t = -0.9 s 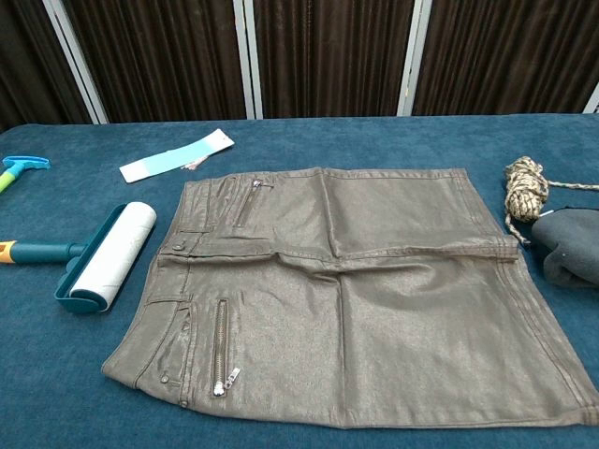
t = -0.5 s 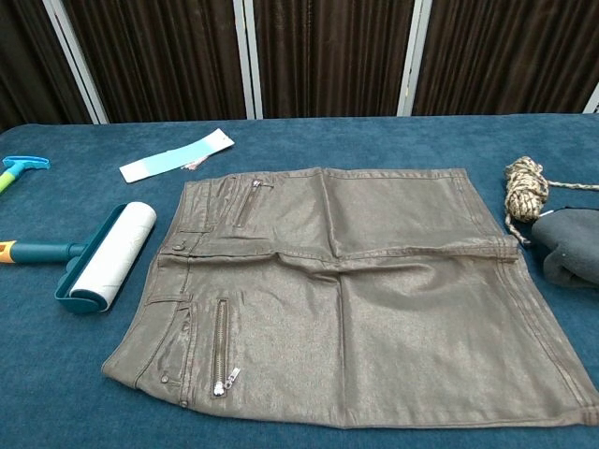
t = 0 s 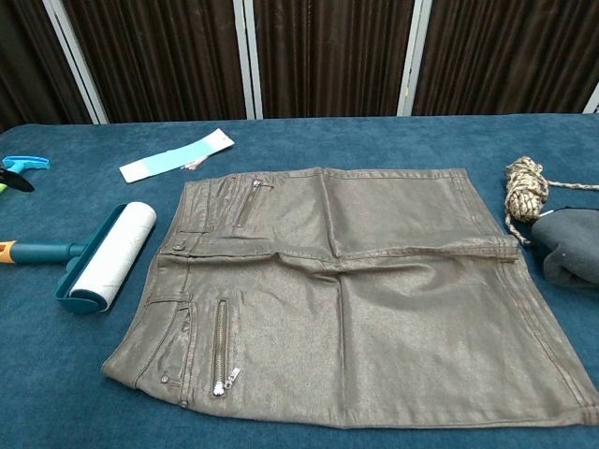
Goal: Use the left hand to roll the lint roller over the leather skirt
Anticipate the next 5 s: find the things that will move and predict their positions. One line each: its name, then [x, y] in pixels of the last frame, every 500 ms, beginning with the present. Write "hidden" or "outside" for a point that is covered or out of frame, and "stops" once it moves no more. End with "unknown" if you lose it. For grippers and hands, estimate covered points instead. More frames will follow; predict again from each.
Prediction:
teal lint roller with white roll: [91, 255] [91, 255] [98, 248] [105, 238] [131, 230] [207, 232] [294, 275] [298, 290] [210, 260] [179, 250] [247, 274]
robot's left hand: [28, 219] [80, 238] [83, 247] [67, 238] [78, 218] [148, 197] [247, 227] [254, 252] [162, 224] [126, 217] [202, 248]

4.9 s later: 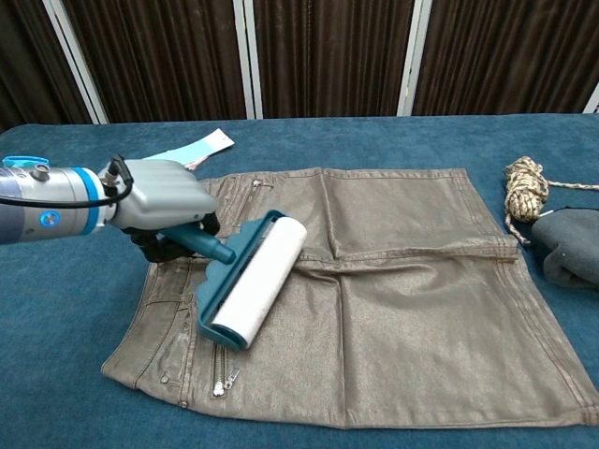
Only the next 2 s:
teal lint roller with white roll: [238, 269] [286, 291] [276, 286] [182, 251] [129, 239]
robot's left hand: [185, 238] [256, 270] [230, 258] [122, 222] [50, 225]

